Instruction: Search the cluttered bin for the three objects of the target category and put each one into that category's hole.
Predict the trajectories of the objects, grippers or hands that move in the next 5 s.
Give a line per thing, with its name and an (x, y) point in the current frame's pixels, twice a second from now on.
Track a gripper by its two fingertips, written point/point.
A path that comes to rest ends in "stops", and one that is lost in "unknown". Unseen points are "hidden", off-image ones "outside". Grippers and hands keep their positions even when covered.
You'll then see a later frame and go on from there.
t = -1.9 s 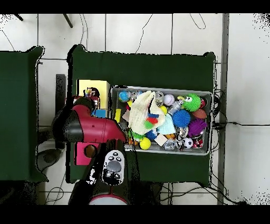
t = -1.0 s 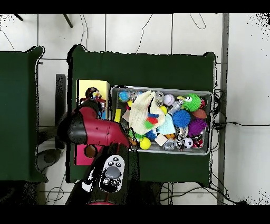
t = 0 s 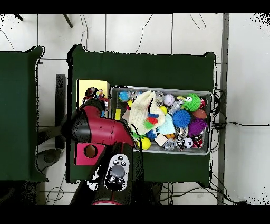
polka-dot cloth: (99, 94) (99, 93) (99, 93) (96, 93) (94, 92) (94, 92) (93, 93) (92, 93) (91, 93) (92, 94) (93, 94)
gripper: (103, 94)/(103, 94) (103, 93)/(103, 93) (102, 93)/(102, 93) (100, 93)/(100, 93) (98, 93)/(98, 93) (98, 93)/(98, 93) (92, 92)/(101, 93) (90, 93)/(99, 94) (88, 96)/(97, 97) (91, 91)/(100, 92) (94, 84)/(104, 85)

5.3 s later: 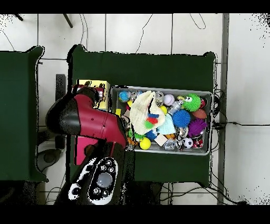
gripper: (94, 82)/(103, 83) (93, 82)/(103, 83) (96, 85)/(106, 86) (95, 85)/(105, 87) (98, 88)/(99, 88) (101, 91)/(101, 91) (107, 92)/(107, 92) (113, 98)/(113, 98) (112, 101)/(112, 101) (106, 100)/(106, 100) (101, 99)/(101, 99)

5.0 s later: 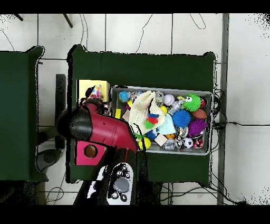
polka-dot cloth: (95, 93) (95, 93) (94, 91) (94, 92) (94, 93) (93, 92) (89, 91) (87, 91) (89, 92) (94, 93) (92, 94)
gripper: (101, 99)/(101, 99) (100, 97)/(100, 97) (101, 94)/(101, 94) (100, 96)/(100, 96) (100, 98)/(100, 98) (100, 95)/(100, 95) (95, 94)/(95, 94) (92, 95)/(92, 95) (96, 96)/(96, 96) (100, 93)/(100, 93) (101, 90)/(101, 90)

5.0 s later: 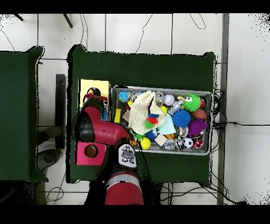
gripper: (100, 88)/(100, 88) (100, 88)/(100, 88) (100, 92)/(100, 92) (100, 94)/(100, 94) (100, 93)/(100, 93) (97, 95)/(97, 95) (97, 90)/(97, 90) (96, 93)/(96, 93) (95, 99)/(95, 99) (95, 98)/(95, 98) (96, 95)/(96, 95)

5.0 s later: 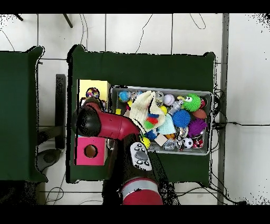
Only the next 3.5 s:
gripper: (95, 98)/(95, 98) (96, 94)/(96, 94) (95, 93)/(95, 93) (92, 96)/(92, 96) (91, 102)/(91, 102) (96, 106)/(96, 106) (104, 110)/(104, 110) (108, 108)/(108, 108)

